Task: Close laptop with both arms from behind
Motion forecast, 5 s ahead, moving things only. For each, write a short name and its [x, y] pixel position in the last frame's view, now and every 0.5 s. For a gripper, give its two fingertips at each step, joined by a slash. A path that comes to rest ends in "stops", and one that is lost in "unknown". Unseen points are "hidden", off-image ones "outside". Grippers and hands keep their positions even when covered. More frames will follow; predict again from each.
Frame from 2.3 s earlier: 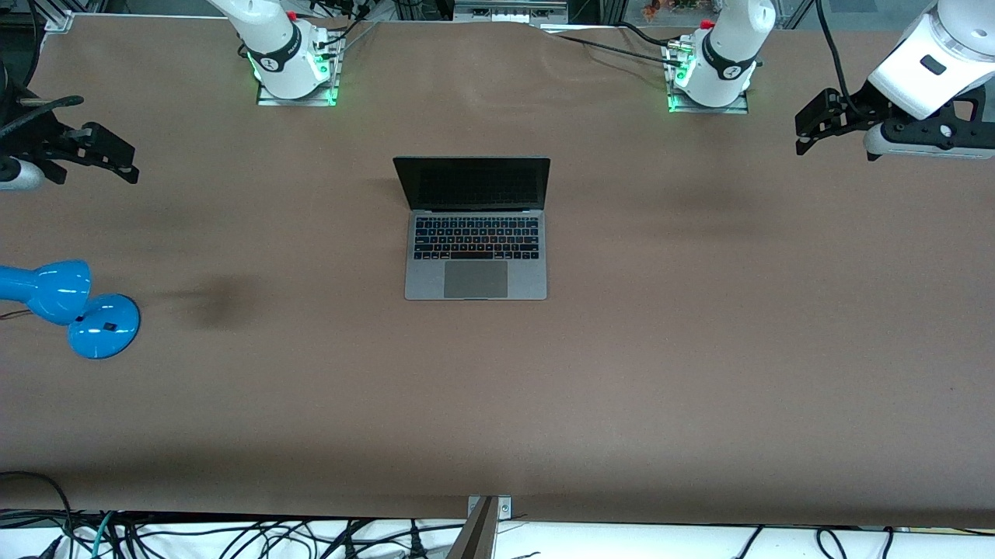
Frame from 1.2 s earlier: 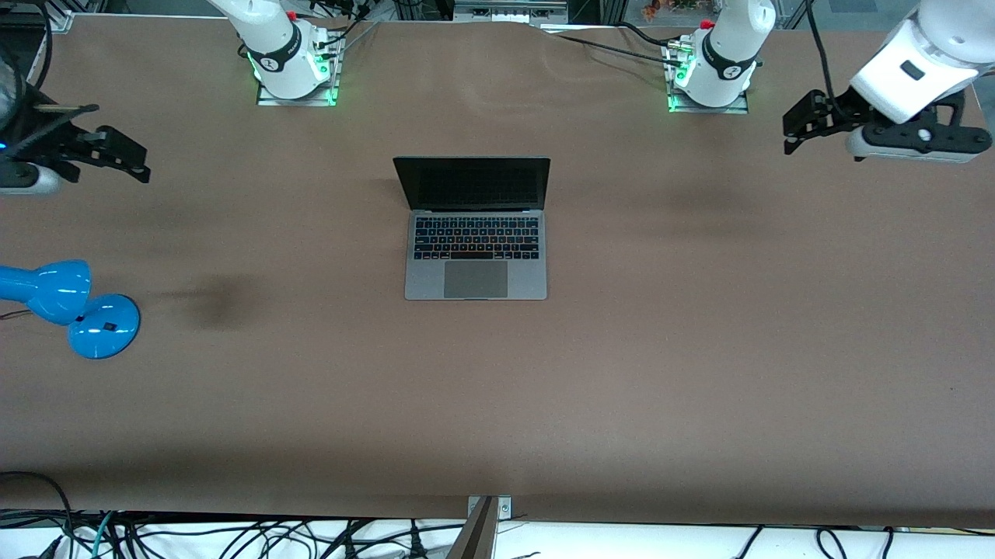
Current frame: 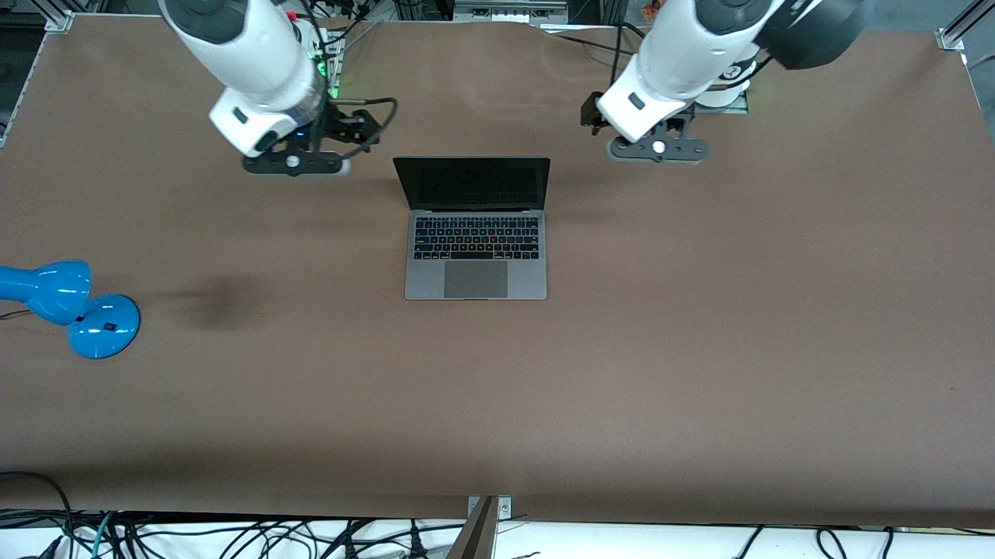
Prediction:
grey laptop: [474, 228] [474, 228] [474, 228] [474, 228] [474, 232] [474, 239] [474, 245] [474, 252] stops
robot's left gripper: [594, 128]/[649, 130] [559, 122]/[603, 122] [541, 123]/[545, 123] [537, 144]/[537, 144] [533, 153]/[534, 152] [529, 167]/[530, 167] [525, 184]/[525, 183] [524, 197]/[525, 197] [527, 212]/[527, 212] [531, 223]/[531, 222] [529, 230]/[530, 230]
robot's right gripper: [312, 146]/[367, 147] [371, 131]/[402, 132] [397, 118]/[401, 118] [406, 118]/[408, 118] [414, 140]/[416, 140] [413, 159]/[418, 159] [407, 187]/[412, 187] [403, 200]/[403, 200] [405, 211]/[405, 211] [404, 237]/[404, 237] [403, 256]/[404, 256]

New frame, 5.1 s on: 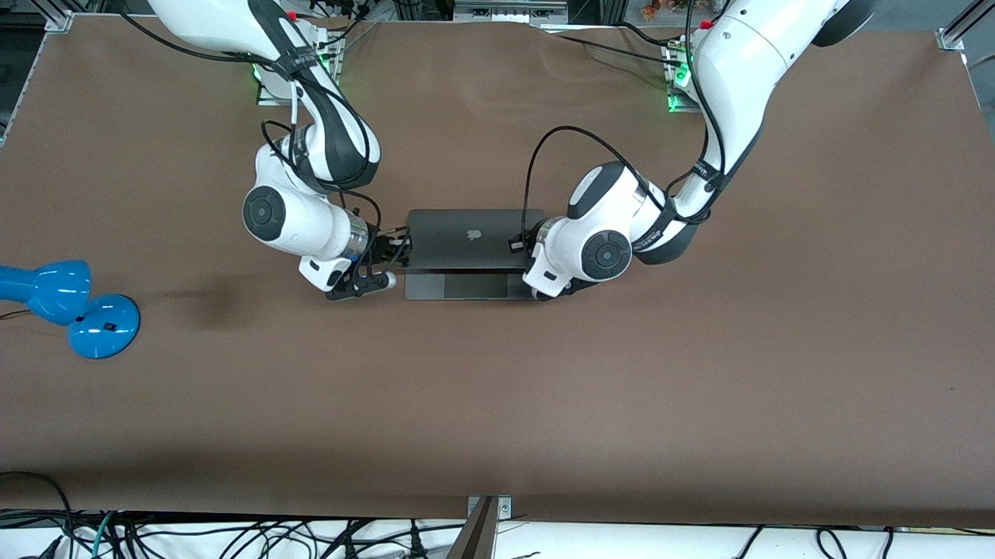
robot's left gripper: [530, 232]/[530, 232] [536, 246]/[536, 246] [539, 255]/[539, 255] [539, 258]/[540, 258] [540, 262]/[541, 262] [533, 269]/[559, 262] [529, 276]/[566, 264] [540, 276]/[580, 264] [593, 246]/[642, 233] [687, 233]/[746, 226] [766, 212]/[832, 210]
robot's right gripper: [404, 259]/[404, 259] [408, 271]/[408, 271] [414, 281]/[414, 281] [416, 290]/[417, 290] [421, 293]/[421, 293] [423, 300]/[426, 300] [388, 283]/[423, 276] [255, 229]/[311, 226] [150, 197]/[213, 202] [96, 168]/[156, 176] [93, 168]/[154, 176]

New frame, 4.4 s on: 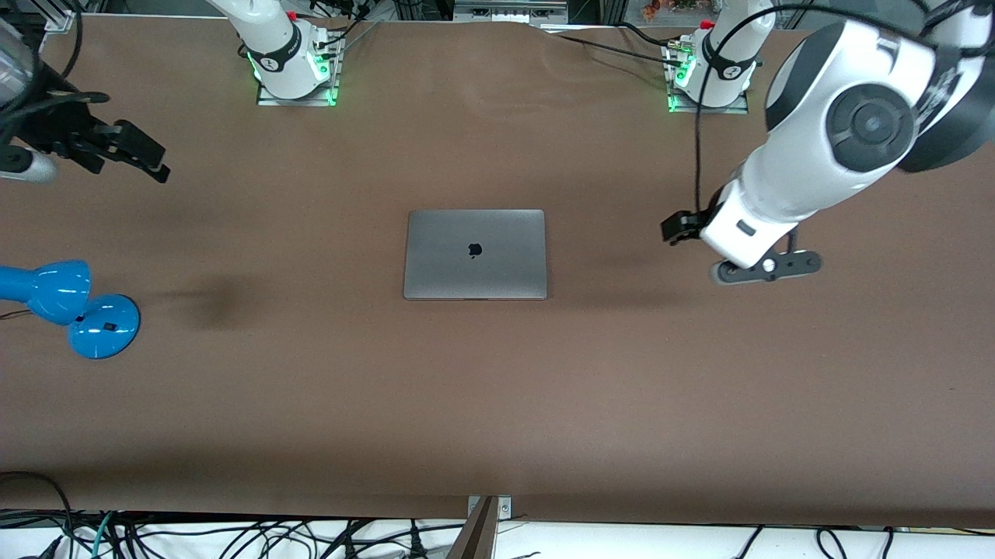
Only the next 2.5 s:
robot's left gripper: [675, 237]/[733, 230] [756, 213]/[822, 211] [771, 182]/[840, 183] [803, 165]/[870, 172] [795, 151]/[862, 160] [792, 134]/[861, 142]
robot's right gripper: [102, 169]/[163, 177] [94, 168]/[154, 176] [89, 172]/[150, 179] stops

